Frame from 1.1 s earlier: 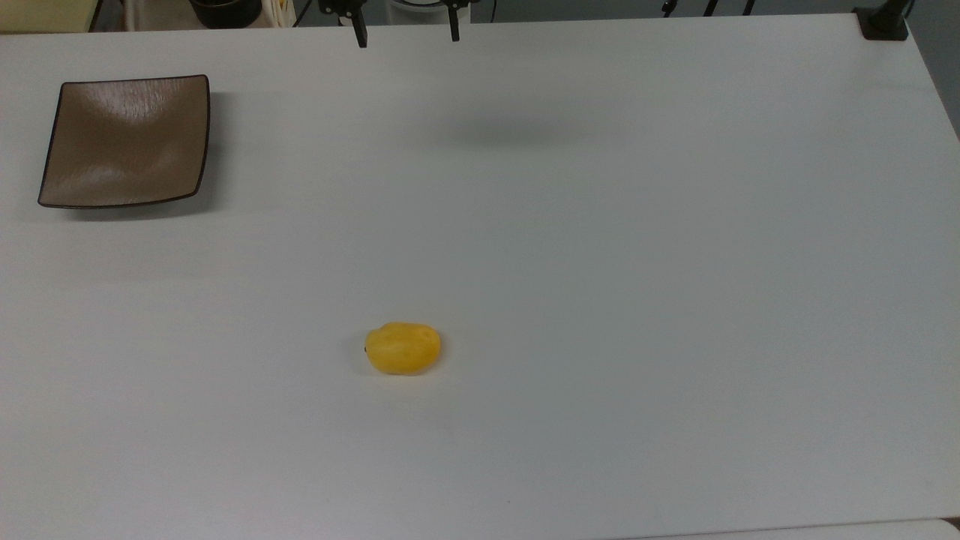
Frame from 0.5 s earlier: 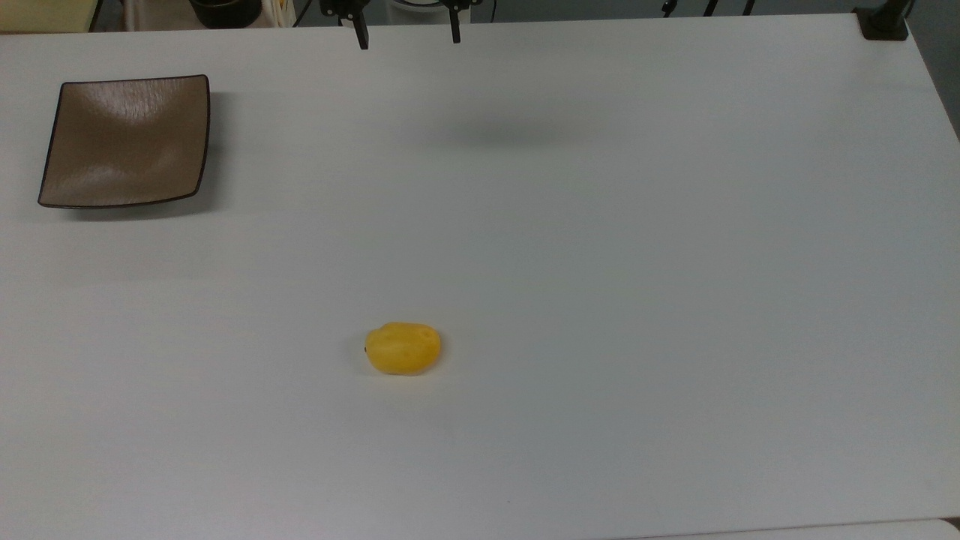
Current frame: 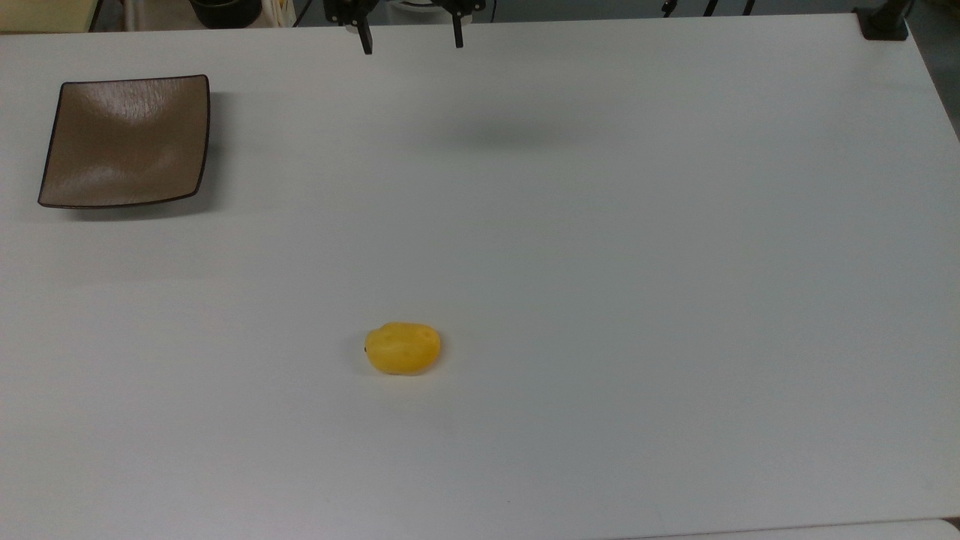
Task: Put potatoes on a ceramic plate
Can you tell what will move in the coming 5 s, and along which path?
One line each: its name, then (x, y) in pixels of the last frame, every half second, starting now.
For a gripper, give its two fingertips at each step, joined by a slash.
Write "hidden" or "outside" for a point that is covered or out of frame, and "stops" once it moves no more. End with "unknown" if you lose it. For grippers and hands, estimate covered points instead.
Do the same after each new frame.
yellow potato: (403, 348) (403, 348) (403, 348) (403, 348) (403, 348) (403, 348) (403, 348) (403, 348) (406, 345) (405, 342) (397, 260)
gripper: (372, 50)/(454, 44) (372, 115)/(454, 110) (363, 194)/(445, 197) (385, 221)/(443, 262) (402, 241)/(428, 298) (384, 291)/(391, 351) (389, 313)/(394, 371) (391, 321)/(398, 376) (394, 332)/(400, 371) (391, 330)/(400, 368) (380, 258)/(398, 296)

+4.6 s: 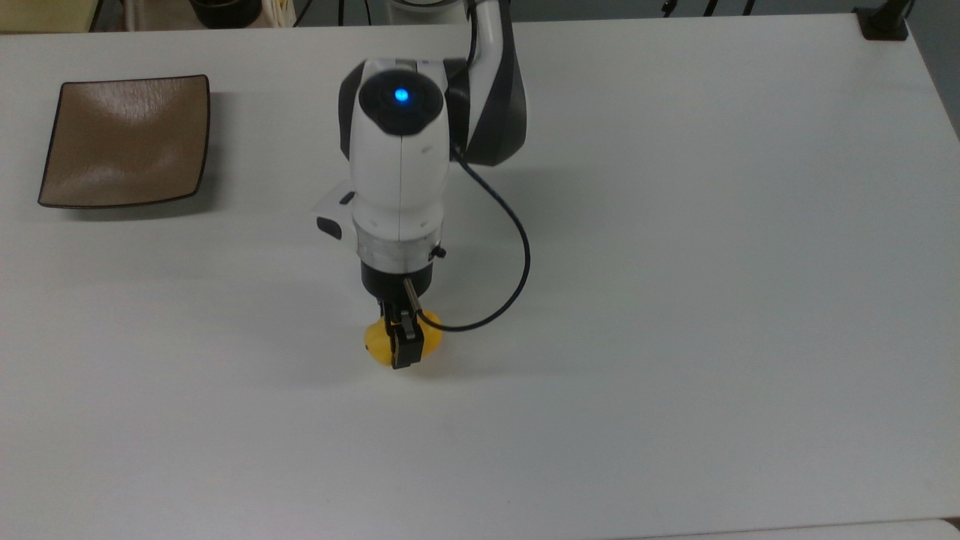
yellow potato: (403, 339) (395, 235) (412, 144) (388, 87) (299, 61) (192, 75) (122, 114) (116, 146) (122, 150) stops
gripper: (389, 326)/(400, 364) (376, 227)/(398, 263) (386, 129)/(429, 154) (380, 89)/(433, 89) (274, 76)/(328, 71) (171, 77)/(223, 73) (100, 130)/(148, 129) (100, 156)/(145, 156) (88, 150)/(154, 150) (104, 50)/(180, 60) outside

